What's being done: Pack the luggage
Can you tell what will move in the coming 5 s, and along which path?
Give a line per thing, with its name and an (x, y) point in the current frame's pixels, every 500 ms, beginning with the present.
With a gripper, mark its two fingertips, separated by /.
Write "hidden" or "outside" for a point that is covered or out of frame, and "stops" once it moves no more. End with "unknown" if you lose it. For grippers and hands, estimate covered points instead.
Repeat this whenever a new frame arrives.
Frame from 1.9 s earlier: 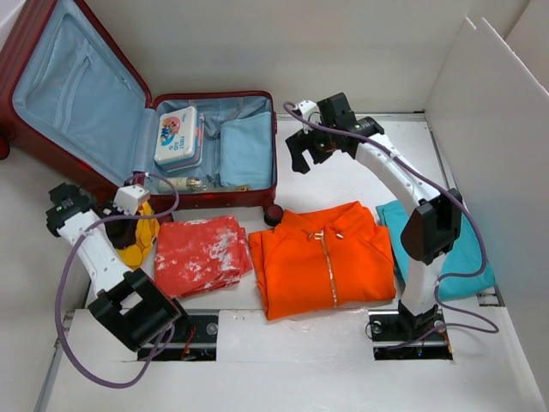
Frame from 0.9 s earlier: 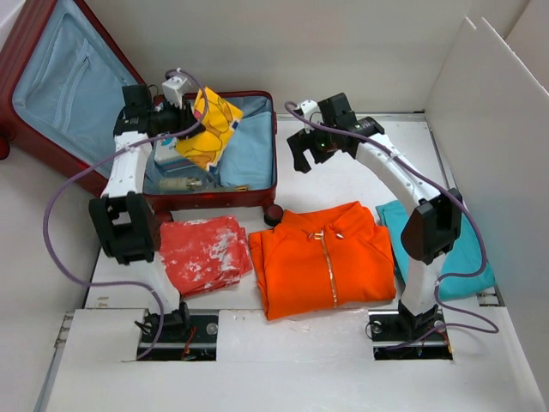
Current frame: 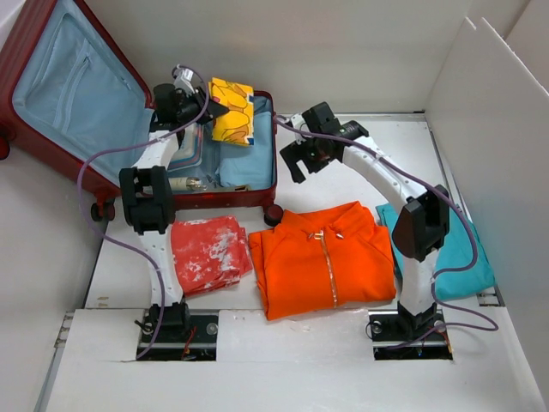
yellow patterned cloth: (232, 112) (224, 122) (221, 126) stops
red and white tie-dye garment: (202, 256) (202, 256) (202, 256) (202, 256) (202, 256) (202, 256) (202, 256) (206, 257) (204, 248) (207, 230) (208, 192)
robot's left gripper: (225, 110)/(227, 109) (216, 124)/(218, 123) (201, 117)/(225, 115) (214, 80)/(243, 97) (148, 187)/(174, 201) (140, 239)/(170, 243) (152, 251)/(178, 255) (170, 253)/(172, 254) (174, 237)/(176, 239) (183, 210)/(185, 213) (198, 152)/(200, 154)
robot's right gripper: (294, 180)/(316, 164) (294, 181)/(316, 165) (294, 181)/(316, 165) (340, 177)/(367, 173) (320, 180)/(346, 173) (305, 178)/(328, 168) (293, 170)/(316, 156) (295, 174)/(319, 159) (303, 174)/(329, 158) stops

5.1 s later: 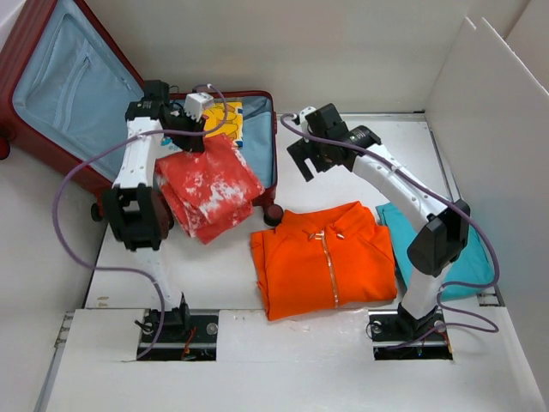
red and white tie-dye garment: (208, 185) (199, 147) (197, 155) stops
robot's left gripper: (201, 147)/(203, 148) (173, 120)/(176, 120) (164, 150)/(167, 149) (147, 138)/(174, 133) (191, 94)/(219, 116) (223, 108)/(242, 127) (238, 206)/(262, 208) (243, 257)/(266, 254) (257, 258)/(277, 255) (269, 256)/(279, 254) (272, 237)/(274, 238)
robot's right gripper: (307, 172)/(332, 155) (307, 177)/(332, 159) (303, 181)/(327, 163) (337, 171)/(365, 166) (388, 193)/(414, 205) (369, 196)/(395, 205) (351, 210)/(378, 217) (313, 242)/(331, 243) (302, 267)/(304, 267) (290, 265)/(290, 265) (304, 258)/(304, 258)

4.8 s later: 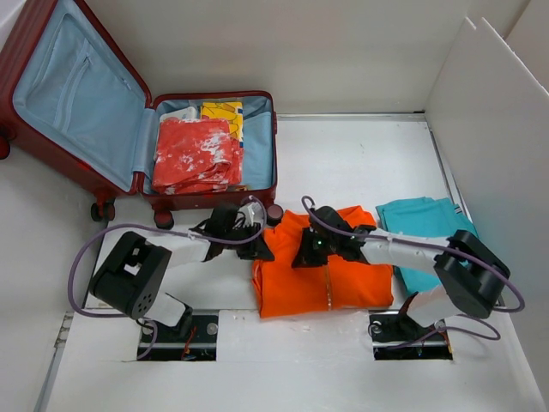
orange zip jacket: (323, 262) (312, 251) (311, 214) (278, 142) (236, 133) (216, 134) (213, 137) stops
teal folded shirt: (436, 247) (436, 247) (436, 247) (436, 247) (436, 247) (436, 247) (436, 247) (432, 245) (428, 241) (413, 231) (353, 204)
robot's left gripper: (271, 256)/(273, 256) (274, 224)/(276, 226) (289, 174)/(291, 176) (232, 122)/(235, 123) (177, 119)/(180, 120) (162, 124)/(165, 125) (144, 111)/(172, 117) (188, 67)/(218, 81) (245, 147)/(257, 154) (239, 141)/(257, 154) (284, 139)/(300, 159)
robot's right gripper: (292, 265)/(292, 265) (333, 238)/(333, 238) (356, 240)/(357, 241) (363, 240)/(364, 240) (369, 237)/(370, 238) (372, 238)/(373, 238) (363, 235)/(377, 237) (372, 212)/(402, 221) (397, 228)/(423, 244) (378, 212)/(399, 229) (323, 184)/(341, 199)

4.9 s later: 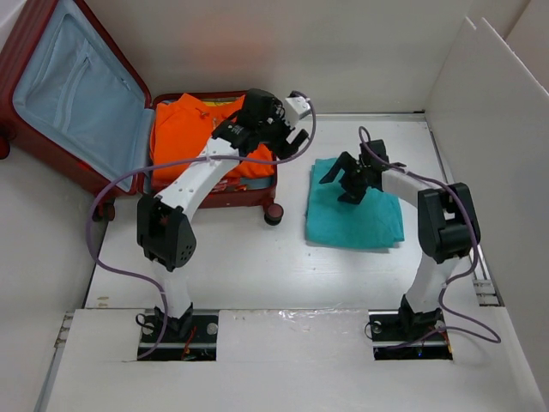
teal folded shirt: (353, 204) (353, 204) (353, 205) (355, 209) (343, 198) (313, 173) (240, 138) (200, 138) stops
robot's left gripper: (278, 130)/(296, 150) (297, 192)/(317, 204) (304, 207)/(325, 207) (334, 207)/(337, 207) (326, 195)/(328, 196) (310, 160)/(312, 161) (211, 125)/(213, 126) (172, 142)/(174, 143) (156, 129)/(181, 133) (180, 78)/(211, 92) (214, 142)/(227, 151)
robot's right gripper: (322, 183)/(340, 198) (370, 171)/(393, 183) (373, 206)/(396, 217) (370, 206)/(388, 216) (381, 205)/(403, 215) (400, 196)/(427, 206) (404, 202)/(431, 212) (404, 203)/(432, 213) (403, 204)/(431, 214) (394, 205)/(422, 214) (394, 211)/(422, 220)

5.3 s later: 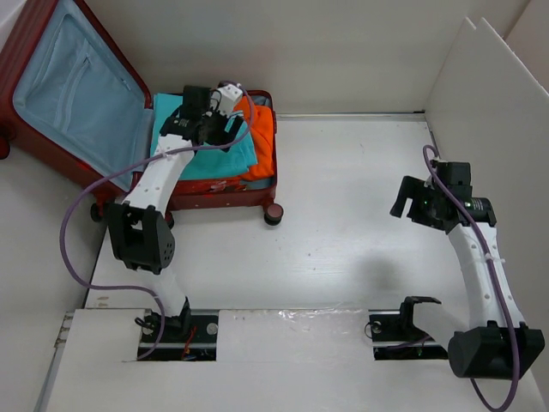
dark red hard-shell suitcase: (136, 118) (136, 118) (136, 118) (136, 118) (184, 122) (202, 139) (202, 139) (202, 139) (204, 139) (206, 138) (235, 143)
robot's left gripper: (206, 127)/(229, 140) (20, 60)/(77, 58) outside/(27, 92) (12, 94)/(23, 94) (241, 97)/(264, 114) (376, 222)/(374, 270) (270, 136)/(295, 167) (99, 163)/(140, 165) (100, 185)/(136, 186) (101, 168)/(138, 174) (190, 153)/(213, 179)
robot's right gripper: (392, 212)/(420, 220) (376, 217)/(403, 222) (354, 221)/(381, 222) (354, 217)/(382, 218) (350, 222)/(378, 224) (362, 227)/(392, 234) (332, 211)/(363, 209) (258, 184)/(286, 175) (251, 188)/(269, 180) (261, 182)/(280, 176) (334, 157)/(352, 156)

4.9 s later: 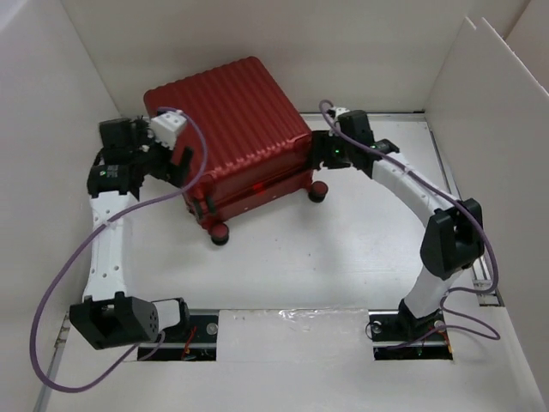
dark red hard-shell suitcase: (232, 143) (242, 142) (244, 142) (244, 142) (245, 142) (245, 145) (234, 154) (227, 165) stops
robot's left gripper: (159, 150)/(189, 169) (255, 171)/(249, 209) (260, 186)/(240, 215) (263, 198)/(252, 215) (266, 200)/(259, 219) (276, 201)/(269, 220) (295, 202)/(293, 223) (316, 206)/(318, 227) (316, 204)/(318, 225) (314, 199)/(319, 220) (316, 195)/(321, 216)
robot's right gripper: (310, 163)/(330, 162) (365, 134)/(379, 131) (359, 152)/(380, 148) (354, 173)/(374, 173) (359, 161)/(361, 161) (334, 154)/(334, 154) (317, 135)/(317, 135) (328, 140)/(339, 141) (341, 203)/(359, 200) (325, 248)/(329, 245) (285, 247)/(295, 241)

